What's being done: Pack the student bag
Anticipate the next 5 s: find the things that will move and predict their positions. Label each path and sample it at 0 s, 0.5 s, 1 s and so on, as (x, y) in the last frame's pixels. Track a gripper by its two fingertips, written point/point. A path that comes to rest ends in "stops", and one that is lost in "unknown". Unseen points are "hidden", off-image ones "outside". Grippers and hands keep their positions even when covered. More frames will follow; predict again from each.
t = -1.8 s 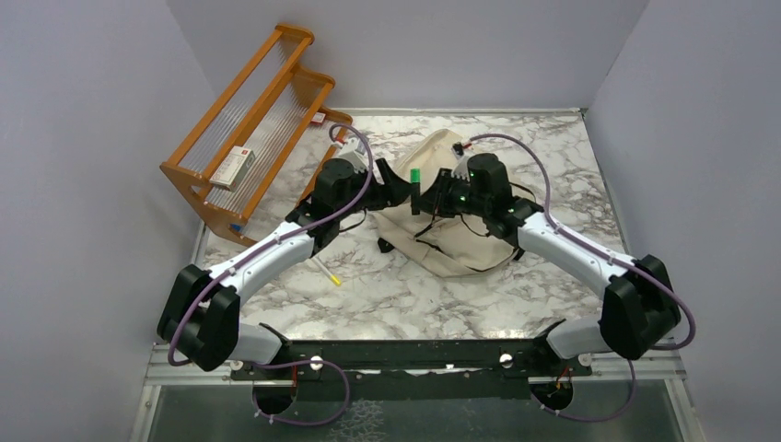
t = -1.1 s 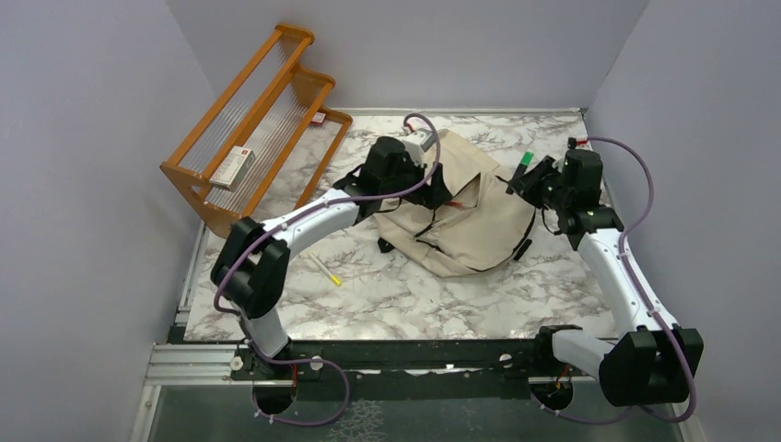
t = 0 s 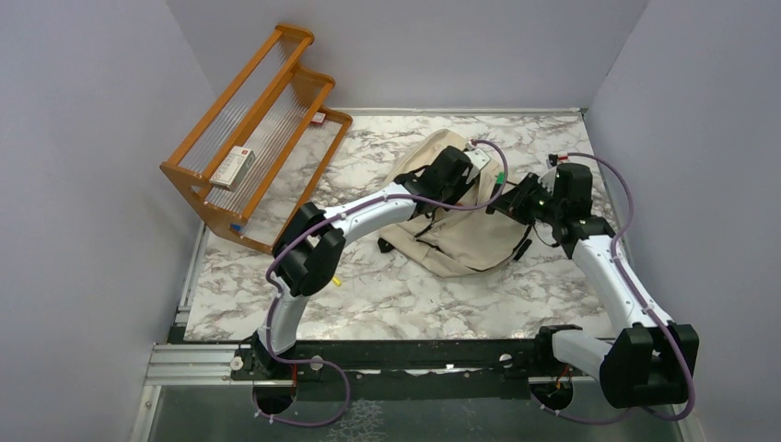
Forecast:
black highlighter with green cap: (495, 194) (479, 203) (464, 208) (465, 197) hidden hidden hidden hidden hidden hidden hidden
robot's left gripper: (441, 185)/(451, 195) (446, 190)/(447, 191) (450, 188)/(450, 188) (451, 185)/(451, 185) (452, 187)/(452, 187) (450, 189)/(450, 189) (449, 187)/(451, 189) (418, 174)/(428, 177) (338, 212)/(355, 207) (319, 241)/(333, 233) (309, 265)/(322, 257)
robot's right gripper: (492, 202)/(494, 204) (477, 211)/(479, 213) (461, 218)/(462, 220) (458, 201)/(459, 203) (446, 187)/(447, 189) (445, 187)/(449, 192) (460, 191)/(465, 195) (475, 196)/(480, 199) stops

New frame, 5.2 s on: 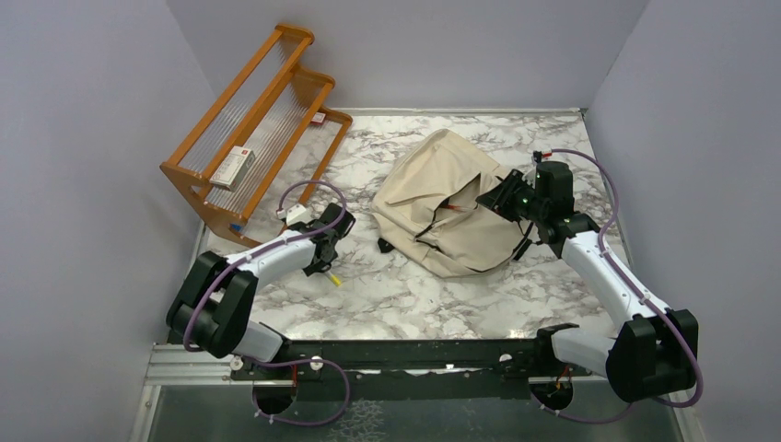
white pen with yellow cap: (325, 269) (325, 269) (340, 250) (364, 228) (390, 209) (395, 210) (423, 196) (486, 180) (502, 194) (496, 203) (484, 212)
robot's left gripper: (310, 265)/(321, 258) (313, 257)/(317, 255) (322, 246)/(324, 244) (365, 200)/(367, 199) (390, 190)/(392, 190) (394, 189)/(395, 189) (391, 189)/(405, 186) (413, 177)/(434, 181) (438, 186)/(462, 202) (435, 187)/(447, 198) (442, 193)/(442, 193)
robot's right gripper: (479, 198)/(484, 202) (479, 198)/(484, 202) (464, 187)/(469, 189) (399, 210)/(404, 210) (391, 206)/(396, 206) (390, 208)/(391, 208) (415, 197)/(418, 197) (492, 173)/(494, 175) (501, 195)/(503, 196) (498, 198)/(499, 200) (484, 208)/(486, 210)

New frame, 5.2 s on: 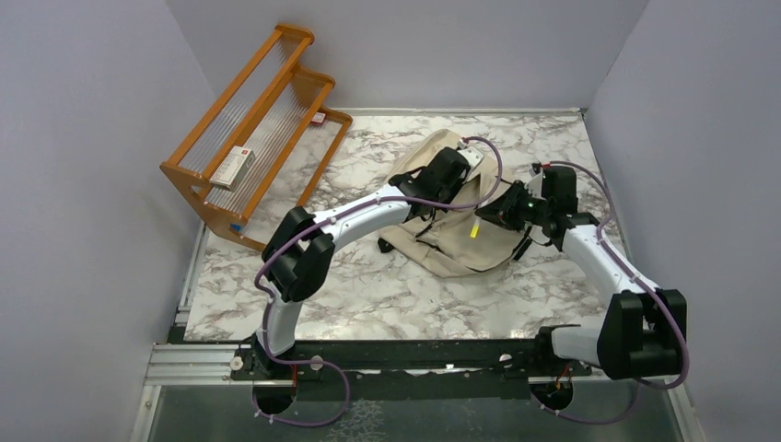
white pen with yellow cap: (478, 216) (465, 219) (460, 211) hidden hidden hidden hidden hidden hidden hidden hidden
robot's left gripper: (444, 194)/(444, 194) (447, 194)/(447, 194) (449, 199)/(449, 199) (449, 199)/(449, 199) (448, 199)/(448, 199) (447, 199)/(448, 199) (448, 205)/(463, 215) (429, 202)/(448, 211) (387, 192)/(410, 197) (373, 215)/(395, 210) (381, 224)/(399, 215)
robot's right gripper: (479, 213)/(480, 214) (464, 213)/(466, 214) (456, 201)/(457, 203) (439, 191)/(440, 193) (433, 188)/(437, 193) (450, 188)/(456, 192) (472, 208)/(480, 211) (474, 209)/(483, 212) (456, 210)/(463, 208) (410, 215)/(417, 204) (426, 211)/(434, 200)

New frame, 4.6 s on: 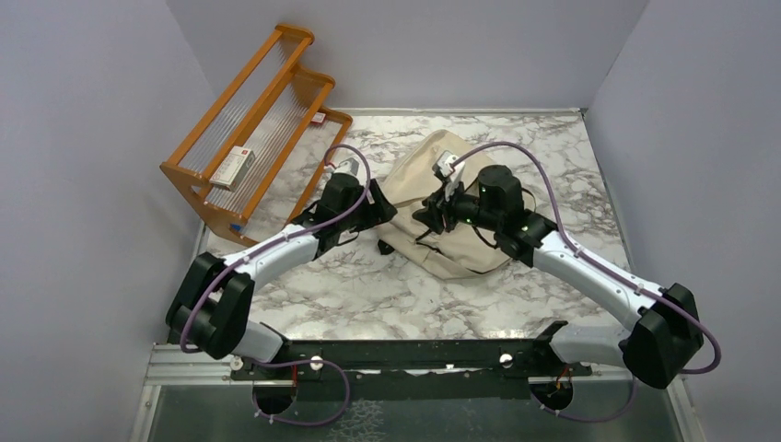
robot's left gripper: (374, 218)/(396, 210) (382, 222)/(399, 213) (374, 195)/(377, 194) (362, 193)/(365, 192) (353, 187)/(364, 183) (348, 188)/(359, 184) (348, 188)/(358, 185) (349, 188)/(359, 184) (357, 194)/(369, 190) (394, 200)/(408, 205) (405, 187)/(420, 205)
robot's right gripper: (413, 214)/(421, 203) (426, 213)/(435, 202) (419, 218)/(427, 205) (396, 219)/(400, 206) (400, 222)/(400, 208) (405, 227)/(403, 213) (406, 223)/(405, 219) (401, 216)/(401, 216) (409, 197)/(409, 197) (417, 184)/(417, 184) (416, 179)/(416, 179)

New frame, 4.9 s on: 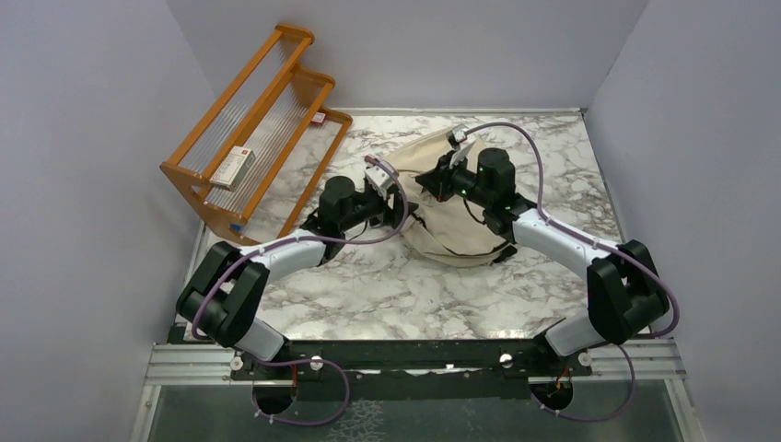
beige backpack: (449, 197) (448, 197) (448, 197) (446, 199) (443, 205) (442, 210) stops
robot's left gripper: (403, 188)/(418, 204) (418, 191)/(429, 210) (425, 194)/(431, 201) (423, 204)/(424, 205) (417, 207)/(418, 208) (408, 223)/(409, 223) stops
robot's right gripper: (416, 178)/(416, 178) (417, 182)/(417, 182) (420, 183)/(420, 183) (433, 180)/(433, 180) (442, 176)/(442, 176) (466, 164)/(466, 164) (431, 184)/(441, 182) (419, 202)/(428, 202) (411, 201)/(414, 201) (415, 200)/(415, 200) (422, 194)/(422, 194)

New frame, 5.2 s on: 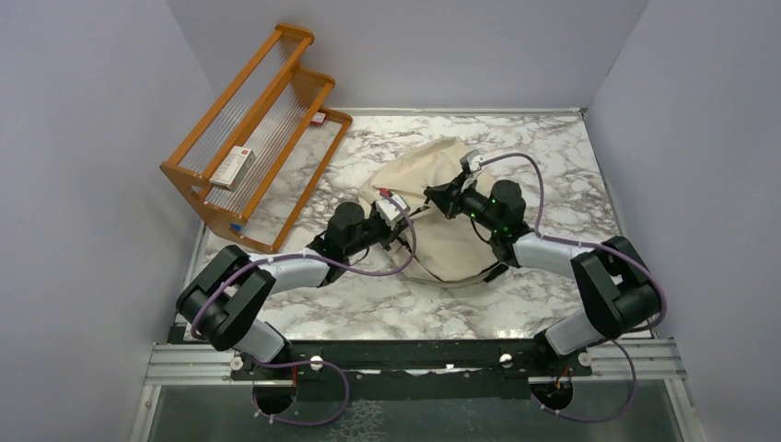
robot's left gripper: (411, 221)/(411, 222) (408, 226)/(409, 227) (400, 231)/(401, 231) (397, 233)/(398, 234) (397, 233)/(398, 233) (402, 231)/(402, 232) (410, 224)/(411, 225) (393, 211)/(410, 225) (333, 189)/(358, 192) (298, 197)/(332, 195) (281, 218)/(316, 209)
robot's right gripper: (428, 188)/(428, 188) (460, 171)/(460, 171) (478, 169)/(478, 169) (477, 176)/(477, 176) (480, 185)/(480, 185) (484, 182)/(484, 182) (495, 174)/(495, 174) (511, 153)/(522, 157) (505, 145)/(520, 149) (502, 177)/(531, 182) (499, 184)/(534, 179)

